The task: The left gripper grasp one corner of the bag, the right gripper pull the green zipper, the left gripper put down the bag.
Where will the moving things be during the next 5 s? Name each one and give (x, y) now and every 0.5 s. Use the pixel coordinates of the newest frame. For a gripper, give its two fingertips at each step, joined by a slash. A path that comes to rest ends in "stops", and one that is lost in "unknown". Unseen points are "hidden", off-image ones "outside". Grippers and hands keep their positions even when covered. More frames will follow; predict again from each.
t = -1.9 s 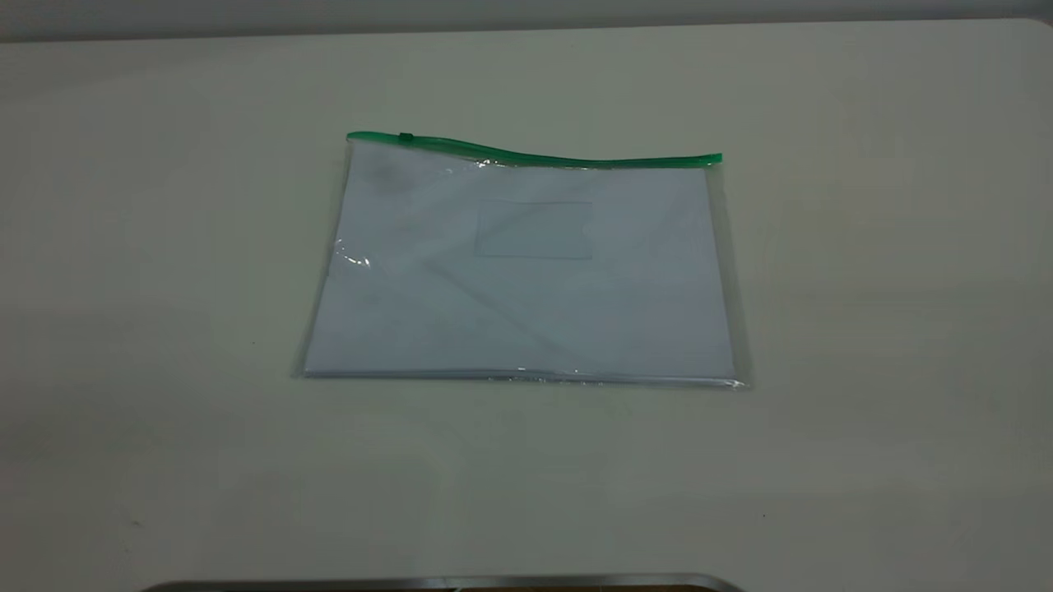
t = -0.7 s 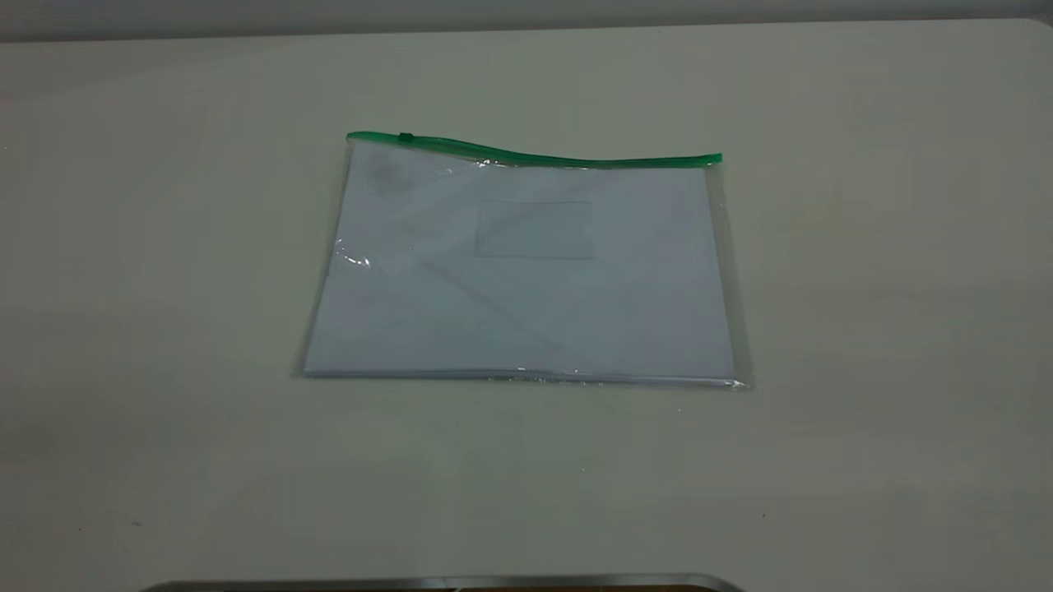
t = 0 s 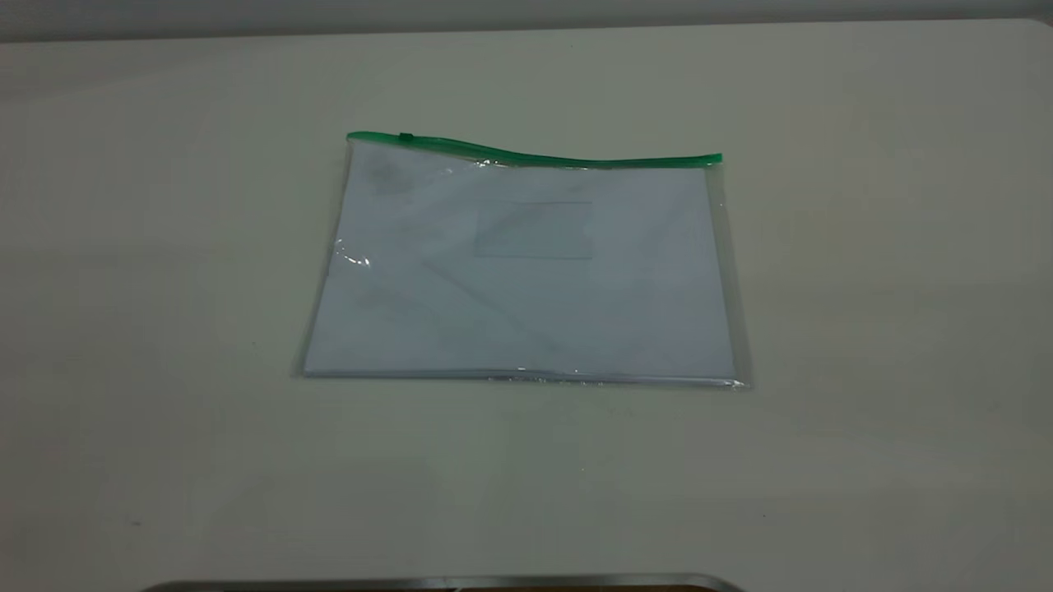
clear plastic bag with green zipper: (528, 268) (528, 268) (528, 268) (528, 268) (528, 268) (529, 262) (532, 249) (537, 239) (594, 297) (628, 329) (651, 343)
robot's left gripper: outside outside (110, 15)/outside (247, 131)/(289, 120) (330, 172)/(369, 161) (375, 170)/(412, 159) (404, 166)/(408, 166) (432, 117)/(432, 120) (516, 143)/(515, 147) (565, 166)/(564, 170) (592, 168)/(592, 172)
robot's right gripper: outside outside outside outside outside outside outside (989, 85)/(1050, 58) (691, 119)/(723, 88) (600, 130)/(627, 99) (588, 144)/(614, 114)

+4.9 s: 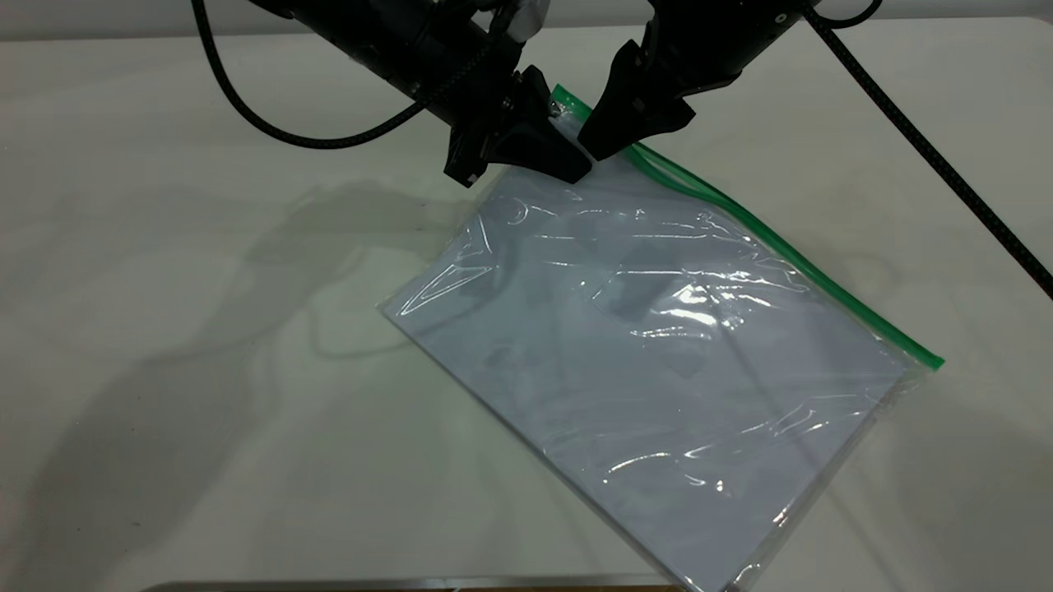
clear plastic bag with green zipper: (650, 344) (653, 342) (658, 339) (659, 330) (652, 297) (641, 275) (630, 283) (612, 291) (588, 300) stops
robot's left gripper: (589, 171)/(589, 175) (594, 166)/(593, 170) (602, 156)/(601, 160) (602, 155)/(602, 160) (586, 117)/(586, 121) (550, 99)/(551, 102) (504, 129)/(504, 132) (496, 146)/(497, 149) (439, 132)/(459, 159) outside outside
robot's right gripper: (588, 145)/(614, 115) (590, 140)/(613, 114) (598, 130)/(609, 117) (615, 129)/(617, 127) (691, 134)/(693, 132) (778, 163)/(780, 162) (860, 185)/(863, 184) (872, 190)/(878, 189) (876, 101)/(922, 87) outside outside

